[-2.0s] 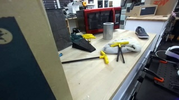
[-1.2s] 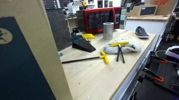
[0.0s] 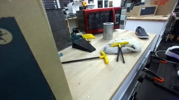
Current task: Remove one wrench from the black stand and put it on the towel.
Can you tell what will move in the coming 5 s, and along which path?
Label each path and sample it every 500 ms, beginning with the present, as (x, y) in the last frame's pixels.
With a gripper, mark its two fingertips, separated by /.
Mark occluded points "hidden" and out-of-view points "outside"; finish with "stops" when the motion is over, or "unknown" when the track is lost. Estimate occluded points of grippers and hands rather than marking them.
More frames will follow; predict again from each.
gripper: (130, 9)/(123, 6) (126, 9)/(120, 7) (117, 11)/(113, 9) (107, 10)/(105, 9) (100, 16)/(98, 16) (97, 18)/(95, 20) (97, 19)/(95, 20) (96, 25)/(94, 27) (92, 29)/(92, 32) (88, 31)/(88, 34) (87, 32)/(88, 34)

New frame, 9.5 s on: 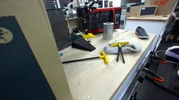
small yellow T-handle wrench: (87, 38) (88, 34) (88, 29) (93, 29) (99, 28) (105, 28) (107, 33) (116, 33) (122, 33) (116, 38) (111, 41)
gripper: (86, 34)/(87, 34) (86, 30)/(86, 31) (87, 25)/(87, 25) (94, 22)/(94, 22) (101, 22)/(101, 22) (103, 23)/(104, 23) (105, 29)/(106, 28) (114, 29)/(116, 29) (122, 28)/(123, 27) (121, 28)/(125, 24) (116, 27)/(119, 25)

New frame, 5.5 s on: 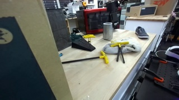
small yellow T-handle wrench: (111, 41) (111, 41) (111, 41) (111, 41) (111, 41) (111, 41) (111, 41) (111, 41) (111, 42) (109, 40) (107, 36)
gripper: (114, 27)/(116, 29) (116, 29)/(116, 32) (118, 31)/(115, 34) (117, 33)/(111, 36) (118, 37)/(112, 40) (119, 37)/(112, 41) (117, 37)/(111, 41) (114, 39)/(109, 42) (110, 41)/(109, 42) (108, 41)/(107, 41) (106, 36)/(105, 36)

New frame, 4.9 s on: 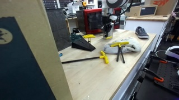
small yellow T-handle wrench: (107, 37) (106, 34) (109, 29) (113, 34) (119, 38) (123, 40) (125, 41) (123, 41) (117, 42) (114, 45) (114, 46)
gripper: (106, 37)/(106, 37) (104, 34)/(104, 34) (107, 29)/(107, 30) (111, 34)/(111, 34) (117, 39)/(118, 39) (122, 40)/(123, 40) (125, 42)/(126, 42) (122, 41)/(123, 41) (115, 42)/(116, 42) (112, 44)/(116, 44) (107, 40)/(118, 41)

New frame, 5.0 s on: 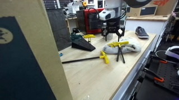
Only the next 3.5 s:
gripper: (107, 40)/(118, 41) (108, 34)/(121, 33) (106, 30)/(115, 31) (106, 27)/(110, 29) (107, 24)/(106, 27) (107, 22)/(101, 24) (106, 19)/(98, 20) (105, 16)/(97, 17)

